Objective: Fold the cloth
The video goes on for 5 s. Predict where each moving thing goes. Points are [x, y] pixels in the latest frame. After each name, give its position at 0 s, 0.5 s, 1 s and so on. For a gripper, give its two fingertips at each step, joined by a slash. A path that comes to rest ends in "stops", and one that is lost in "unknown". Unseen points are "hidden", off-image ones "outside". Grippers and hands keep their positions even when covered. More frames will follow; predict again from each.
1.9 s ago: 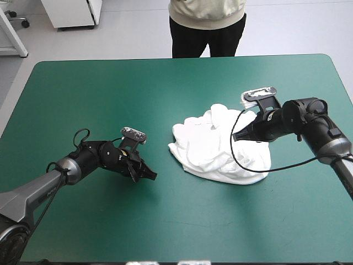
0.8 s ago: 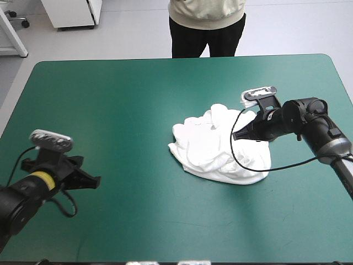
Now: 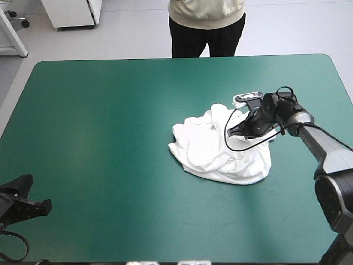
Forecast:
white T-shirt: [221, 146] [219, 146] [195, 156] [186, 160] stops
left gripper: [30, 176]/[31, 178] [30, 173]/[31, 176] [32, 171]/[33, 174] [37, 171]/[38, 173] [91, 162]/[90, 166] [128, 166]/[126, 180] [135, 170]/[133, 175] stops
right gripper: [247, 139]/[247, 125] [230, 142]/[229, 138] [187, 151]/[185, 148] [172, 155]/[166, 151] [213, 135]/[204, 120] [267, 120]/[264, 104] [274, 119]/[272, 103] [272, 121]/[265, 100] [248, 125]/[242, 108] [228, 135]/[224, 125] [226, 139]/[224, 133]

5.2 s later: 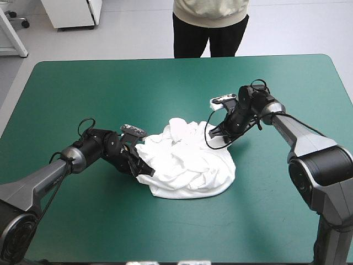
white T-shirt: [186, 160] [182, 125] [176, 100] [159, 125] [181, 154] [191, 150] [191, 142] stops
left gripper: [136, 171]/[135, 174] [115, 106]/[114, 110] [97, 54]/[97, 57] outside [98, 72]/[98, 75] [132, 76]/[133, 79] [128, 73]/[131, 75] [123, 75]/[136, 78] [112, 93]/[118, 97] [97, 115]/[101, 128] [100, 126]/[101, 136]
right gripper: [226, 140]/[224, 137] [253, 92]/[251, 88] [279, 54]/[278, 50] [306, 62]/[305, 58] [257, 99]/[256, 96] [242, 98]/[241, 94] [253, 88]/[252, 83] [273, 87]/[271, 69] [282, 83]/[285, 67] [283, 126]/[280, 104] [281, 132]/[277, 109]

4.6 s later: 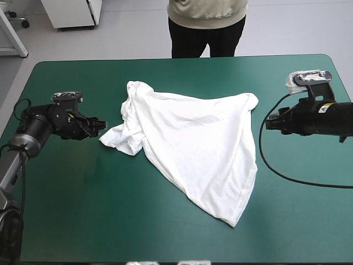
white T-shirt: [191, 144] [191, 144] [191, 144] [191, 144] [191, 144] [190, 141] [186, 128] [185, 87] [182, 102] [149, 144] [156, 122]
left gripper: [95, 118]/[98, 133] [101, 127]/[102, 136] [106, 136]/[105, 139] [106, 136]/[105, 139] [106, 136]/[105, 139] [106, 133]/[105, 136] [102, 112]/[100, 114] [57, 5]/[57, 9] outside [57, 20]/[58, 24] [74, 45]/[75, 48]
right gripper: [283, 133]/[279, 110] [281, 132]/[277, 108] [278, 132]/[275, 109] [261, 166]/[258, 150] [244, 199]/[242, 191] [231, 216]/[230, 213] [236, 163]/[238, 160] [301, 43]/[303, 39] [340, 12]/[343, 6] [266, 33]/[268, 30] [241, 51]/[242, 48]

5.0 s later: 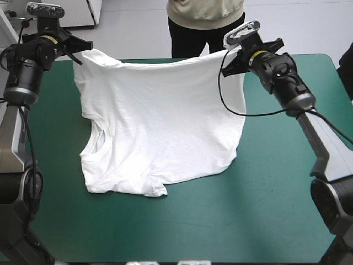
white T-shirt: [157, 120] [158, 132] [158, 132] [158, 132] [158, 132] [158, 132] [158, 132] [136, 128] [112, 125] [105, 124] [105, 124]
left gripper: [75, 47]/[76, 50] [94, 76]/[95, 78] [88, 61]/[92, 64] [85, 76]/[90, 84] [88, 142]/[89, 161] [90, 166]/[92, 185] [94, 174]/[93, 178] [49, 140]/[49, 143] [21, 108]/[23, 111] [45, 111]/[45, 119] [87, 127]/[83, 142]
right gripper: [239, 53]/[240, 50] [226, 77]/[226, 74] [241, 70]/[239, 57] [255, 68]/[254, 51] [266, 73]/[273, 64] [257, 89]/[265, 81] [256, 89]/[264, 80] [256, 89]/[264, 80] [255, 89]/[263, 80] [259, 89]/[267, 81] [267, 88]/[273, 83]

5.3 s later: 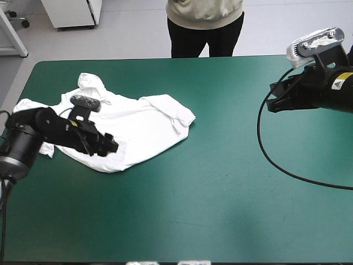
white T-shirt: [105, 124] [105, 124] [105, 124] [105, 124] [105, 124] [105, 124] [104, 124] [112, 118] [153, 96] [172, 106] [187, 135]
left gripper: [110, 136]/[104, 155] [122, 162]/[114, 177] [116, 167]/[113, 172] [115, 169]/[113, 172] [115, 169]/[113, 173] [115, 169]/[113, 173] [111, 168]/[109, 172] [85, 140]/[83, 144] [19, 39]/[19, 43] [11, 12]/[12, 15] [102, 41]/[103, 44]
right gripper: [271, 87]/[277, 84] [261, 89]/[270, 82] [251, 92]/[260, 81] [219, 113]/[212, 98] [199, 124]/[191, 110] [192, 126]/[186, 115] [189, 117]/[187, 113] [212, 95]/[211, 91] [273, 42]/[275, 36] [349, 30]/[349, 23] [281, 41]/[282, 36]

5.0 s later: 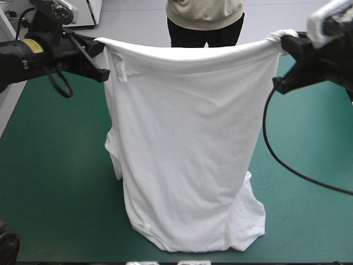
white T-shirt: [188, 139] [185, 58] [179, 76] [179, 107] [183, 124] [187, 141] [190, 152] stops
left gripper: [102, 43]/[103, 46] [107, 1]/[108, 1] [120, 55]/[119, 58] [121, 126]/[120, 130] [126, 149]/[124, 152] [131, 171]/[128, 175] [130, 185]/[126, 194] [120, 188]/[113, 208] [120, 172]/[116, 192] [127, 142]/[128, 157] [129, 141]/[129, 148]
right gripper: [282, 43]/[283, 38] [262, 1]/[262, 1] [247, 58]/[247, 55] [259, 126]/[259, 123] [264, 152]/[264, 149] [268, 179]/[268, 175] [276, 196]/[275, 190] [287, 201]/[284, 189] [287, 193]/[282, 179] [278, 178]/[272, 164] [275, 170]/[269, 156]

